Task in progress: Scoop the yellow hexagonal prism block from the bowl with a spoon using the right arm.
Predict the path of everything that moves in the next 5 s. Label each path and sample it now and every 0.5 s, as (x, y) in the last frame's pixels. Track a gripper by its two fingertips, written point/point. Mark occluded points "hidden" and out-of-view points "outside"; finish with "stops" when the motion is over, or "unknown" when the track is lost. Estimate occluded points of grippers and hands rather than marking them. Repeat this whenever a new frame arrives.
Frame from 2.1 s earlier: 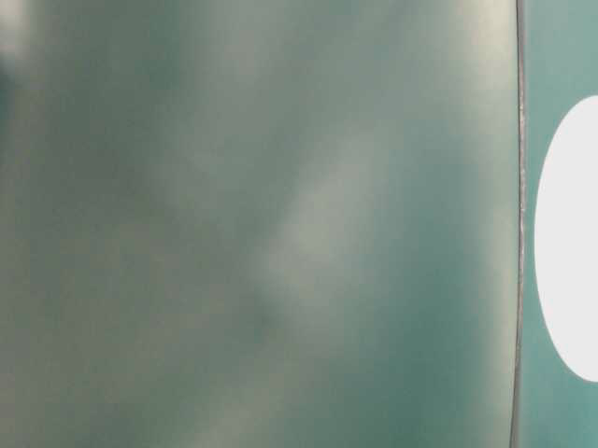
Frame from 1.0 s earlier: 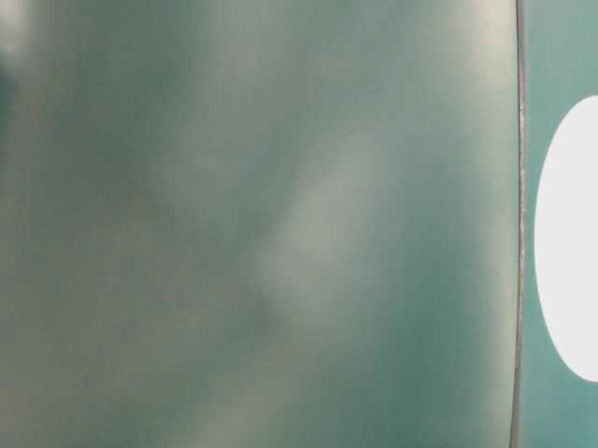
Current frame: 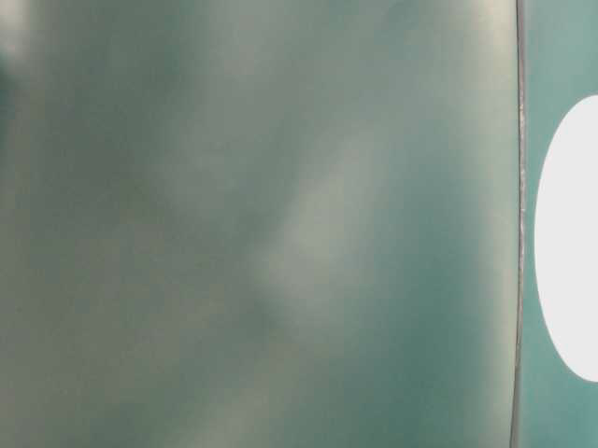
red plastic spoon: hidden hidden hidden hidden hidden hidden (563, 54) (528, 73) (477, 103) (472, 131) (467, 160)
robot's right gripper: outside outside outside outside outside outside outside outside (442, 12)/(439, 31) (399, 53)/(405, 62) (429, 108)/(435, 114)

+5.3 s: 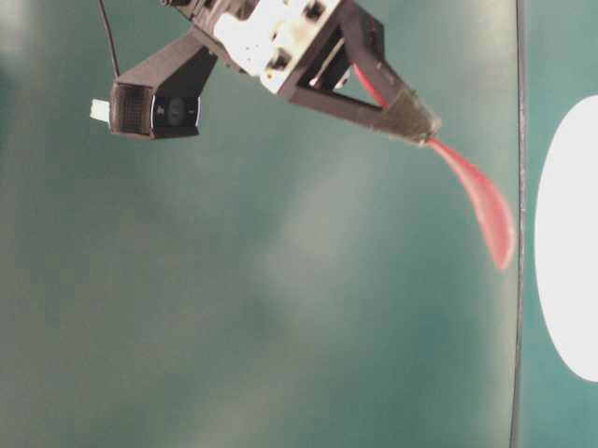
red plastic spoon: (464, 175) (471, 154) (496, 135) (521, 124) (541, 113) (556, 115) (563, 134) (561, 157) (557, 176) (553, 203) (549, 242)
robot's right gripper: (419, 138)/(430, 135) (432, 119)/(438, 108) (452, 101)/(448, 98) (483, 105)/(474, 102) (527, 102)/(511, 100) (555, 118)/(535, 115) (580, 142)/(557, 137) (575, 171)/(552, 163) (563, 193)/(543, 182) (569, 210)/(548, 198) (531, 247)/(515, 231)

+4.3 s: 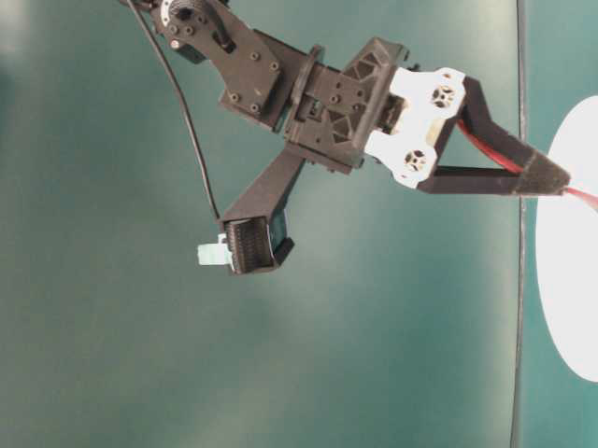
red plastic spoon: (555, 185) (551, 223) (539, 244) (499, 197) (462, 151) (489, 127) (516, 104) (544, 99) (553, 109) (554, 135) (557, 167)
robot's right gripper: (565, 200)/(545, 189) (553, 228)/(534, 214) (493, 254)/(482, 237) (404, 188)/(401, 179) (416, 125)/(413, 121) (444, 61)/(438, 61) (475, 73)/(464, 71) (507, 92)/(491, 89) (532, 114)/(513, 110) (557, 145)/(535, 137) (569, 181)/(546, 172)

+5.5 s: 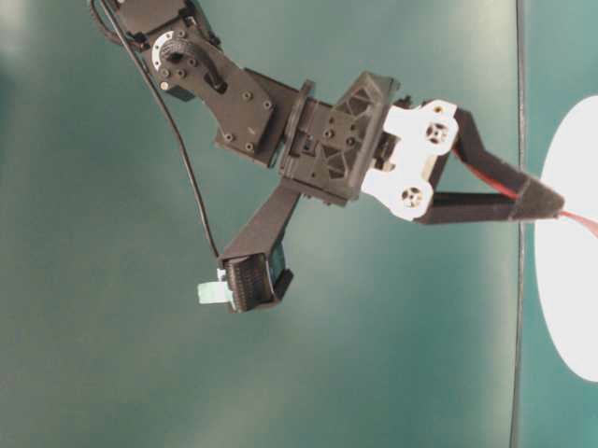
red plastic spoon: (555, 211) (552, 236) (550, 246) (549, 249) (549, 245) (549, 241) (549, 240) (549, 239) (530, 220) (499, 195) (445, 190)
white bowl: (572, 238) (570, 245) (569, 249) (568, 251) (570, 245) stops
yellow hexagonal prism block: hidden hidden hidden hidden hidden hidden hidden (571, 318) (547, 300) (507, 272) (447, 257)
robot's right gripper: (561, 226)/(539, 212) (546, 252)/(527, 235) (539, 264)/(521, 246) (546, 263)/(528, 245) (544, 256)/(528, 238) (536, 246)/(522, 230) (533, 232)/(520, 218) (522, 222)/(511, 209) (500, 188)/(493, 179) (466, 148)/(465, 144) (426, 147)/(429, 144)

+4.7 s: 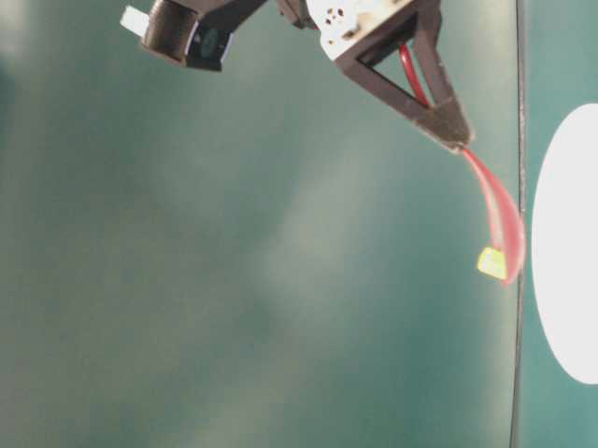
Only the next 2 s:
red plastic spoon: (489, 187) (424, 192) (359, 198) (340, 197) (332, 199)
yellow hexagonal prism block: (493, 263) (425, 255) (356, 246) (335, 243) (327, 245)
robot's right gripper: (456, 142)/(456, 138) (419, 150)/(422, 147) (332, 146)/(340, 149) (312, 142)/(321, 146) (302, 144)/(313, 149)

